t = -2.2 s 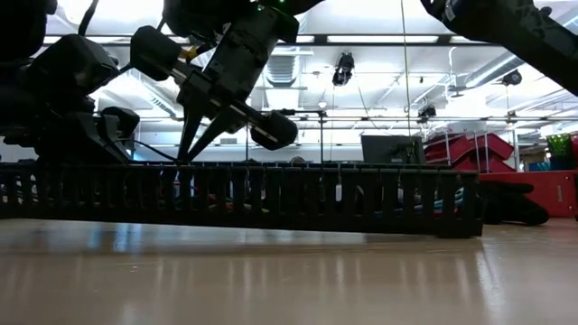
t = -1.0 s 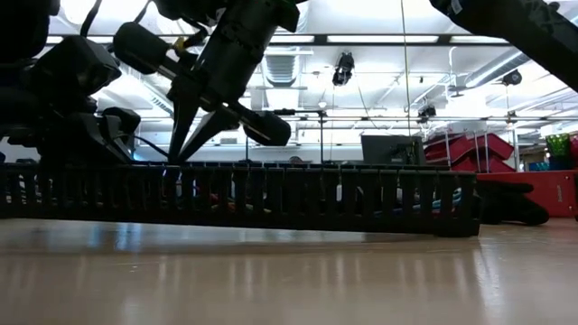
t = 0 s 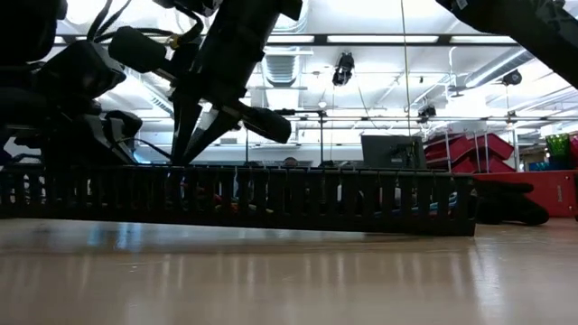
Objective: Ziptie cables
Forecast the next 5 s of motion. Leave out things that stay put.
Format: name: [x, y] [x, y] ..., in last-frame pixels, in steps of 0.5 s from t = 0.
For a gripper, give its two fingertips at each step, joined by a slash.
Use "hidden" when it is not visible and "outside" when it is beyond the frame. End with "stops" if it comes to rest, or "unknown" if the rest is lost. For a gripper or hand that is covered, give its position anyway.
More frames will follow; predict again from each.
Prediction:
black zip tie: [147, 153] [147, 152] [149, 153] [152, 154] [155, 155] [156, 156] [155, 157] [149, 155] [143, 153] [160, 147] [163, 148]
bundle of colored cables: [267, 202] [266, 200] [266, 201] [265, 201] [263, 201] [261, 202] [259, 204] [257, 206] stops
right gripper: [174, 166]/[181, 166] [176, 167]/[182, 167] [178, 169]/[184, 169] [180, 170]/[186, 170] [181, 172]/[187, 172] [181, 173]/[187, 173] [174, 174]/[181, 174] [161, 160]/[169, 162] [144, 136]/[155, 142] [157, 141]/[177, 152] [175, 131]/[191, 139]

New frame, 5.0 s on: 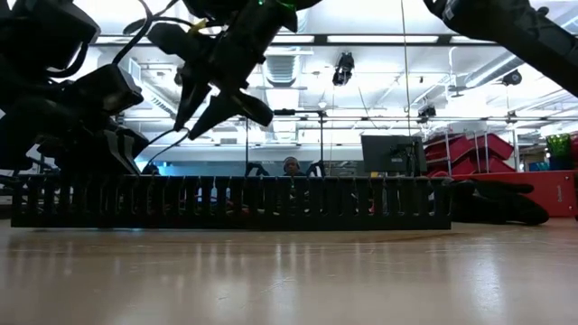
black slotted cable duct: [231, 202] [231, 202] [231, 202] [231, 202] [231, 202] [231, 202] [231, 202] [222, 203] [210, 205] [199, 206] [199, 206]
black zip tie: [163, 148] [165, 149] [161, 151] [155, 157] [155, 162] [155, 163] [152, 163] [150, 164] stops
bundle of colored cables: [255, 208] [255, 208] [255, 208] [255, 208] [255, 208] [255, 208] [255, 208] [249, 208] [242, 209] [235, 209] [235, 209]
left gripper: [137, 181]/[144, 178] [137, 181]/[144, 178] [137, 181]/[144, 178] [137, 181]/[144, 178] [137, 181]/[144, 178] [137, 181]/[144, 178] [137, 181]/[144, 178] [135, 163]/[141, 160] [132, 140]/[138, 137] [129, 117]/[135, 114] [134, 128]/[139, 124]
right gripper: [175, 131]/[191, 139] [179, 135]/[190, 140] [178, 144]/[185, 147] [175, 165]/[181, 167] [180, 179]/[187, 179] [182, 181]/[189, 181] [177, 181]/[184, 181] stops

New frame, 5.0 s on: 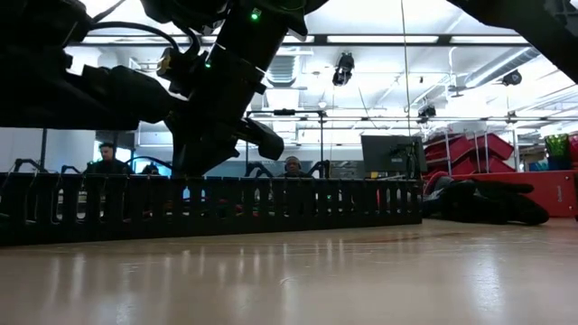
black slotted cable duct: [199, 206] [199, 206] [193, 206] [187, 206] [178, 207] [173, 208] [176, 205] [192, 198] [209, 207] stops
black zip tie: [147, 167] [149, 168] [146, 165] [142, 161] [143, 160] [144, 159] [142, 156] [129, 146] [118, 151] stops
bundle of colored cables: [235, 209] [235, 209] [230, 209] [224, 209] [216, 209] [212, 209] [212, 206] [214, 197] [223, 209] stops
left gripper: [134, 128]/[139, 124] [131, 159]/[136, 153] [130, 150]/[136, 144] [129, 141]/[135, 135] [125, 141]/[131, 135] [92, 159]/[114, 152] [51, 176]/[92, 171] [64, 169]/[86, 169] [103, 180]/[111, 176] stops
right gripper: [175, 181]/[182, 181] [180, 182]/[187, 182] [175, 182]/[182, 182] [170, 182]/[178, 182] [171, 181]/[179, 181] [172, 180]/[180, 180] [169, 178]/[177, 178] [160, 175]/[168, 175] [144, 177]/[151, 177] [146, 179]/[154, 179] [149, 181]/[159, 181]

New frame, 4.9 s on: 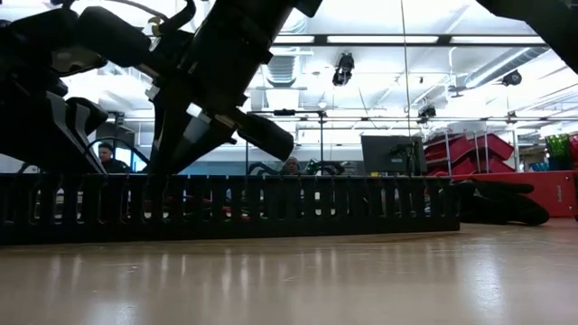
black slotted cable duct: [212, 207] [217, 204] [217, 202] [221, 207] [230, 205] [228, 200] [226, 196] [226, 202] [225, 207] [223, 207] [213, 207]
black zip tie: [117, 153] [122, 150] [122, 151] [136, 153] [135, 147] [141, 146] [146, 145] [149, 154] [151, 161] [149, 161] [131, 159]
bundle of colored cables: [225, 209] [230, 207] [230, 205] [237, 209] [244, 205] [243, 202] [242, 199] [242, 205] [242, 210] [239, 210] [227, 210]
left gripper: [101, 180]/[109, 177] [110, 174]/[117, 172] [112, 172]/[119, 169] [119, 178]/[126, 175] [126, 172]/[132, 169] [126, 167]/[133, 163] [127, 161]/[134, 158] [134, 156]/[141, 151] [145, 150]/[152, 143] [170, 142]/[176, 133] [174, 140]/[180, 132]
right gripper: [148, 181]/[157, 181] [154, 180]/[164, 180] [153, 178]/[163, 178] [169, 182]/[180, 182] [165, 174]/[175, 174] [168, 174]/[179, 174] [172, 173]/[182, 173] [185, 181]/[195, 181] [194, 187]/[205, 187] [191, 188]/[202, 188] [175, 185]/[185, 185]

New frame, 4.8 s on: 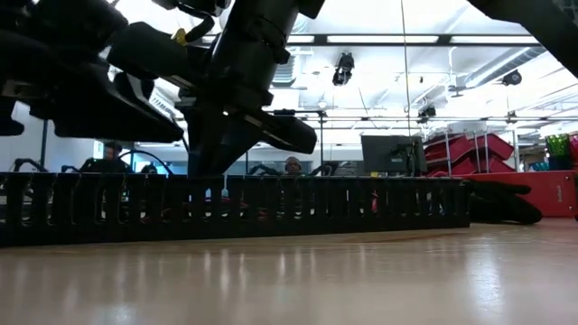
black slotted cable duct: [223, 207] [197, 208] [191, 208] [186, 208] [181, 208] [176, 209] [173, 209] [170, 209] [166, 209] [163, 210] [161, 211]
black zip tie: [149, 161] [104, 156] [100, 154] [97, 153] [93, 151] [104, 150] [103, 149] [101, 149] [105, 146] [108, 143] [111, 147]
bundle of colored cables: [239, 210] [208, 210] [203, 210] [199, 210] [194, 210] [191, 210] [189, 211] [186, 211] [181, 212] [176, 212] [175, 213]
left gripper: [178, 141]/[184, 133] [168, 138]/[174, 132] [156, 143]/[166, 132] [143, 147]/[157, 133] [131, 152]/[148, 134] [140, 173]/[158, 162] [134, 177]/[152, 167] [128, 180]/[146, 171] [120, 182]/[137, 175] [111, 183]/[127, 178] [106, 184]/[122, 179]
right gripper: [191, 188]/[201, 188] [152, 181]/[161, 181] [148, 182]/[158, 182] [145, 182]/[155, 182] [142, 182]/[152, 182] [148, 183]/[158, 183] [146, 183]/[156, 183] [144, 183]/[154, 183] [141, 184]/[151, 184] [141, 185]/[151, 185] [142, 189]/[152, 189]

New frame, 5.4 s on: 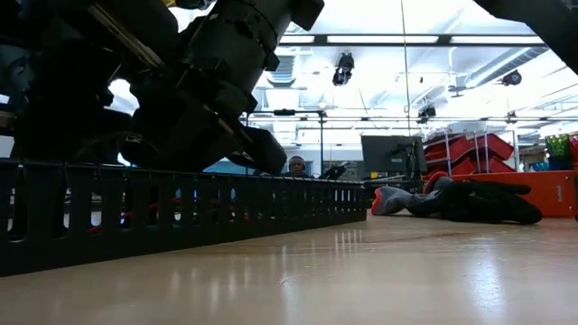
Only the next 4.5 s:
black zip tie: [113, 151] [128, 155] [143, 158] [151, 158] [151, 158] [149, 161] hidden hidden hidden [154, 155]
right gripper: [143, 191]/[153, 191] [149, 194]/[159, 194] [155, 197]/[165, 197] [156, 194]/[166, 194] [154, 195]/[164, 195] [154, 200]/[163, 200] [157, 203]/[167, 203] [161, 207]/[171, 207] [155, 196]/[167, 196] [161, 171]/[183, 176]

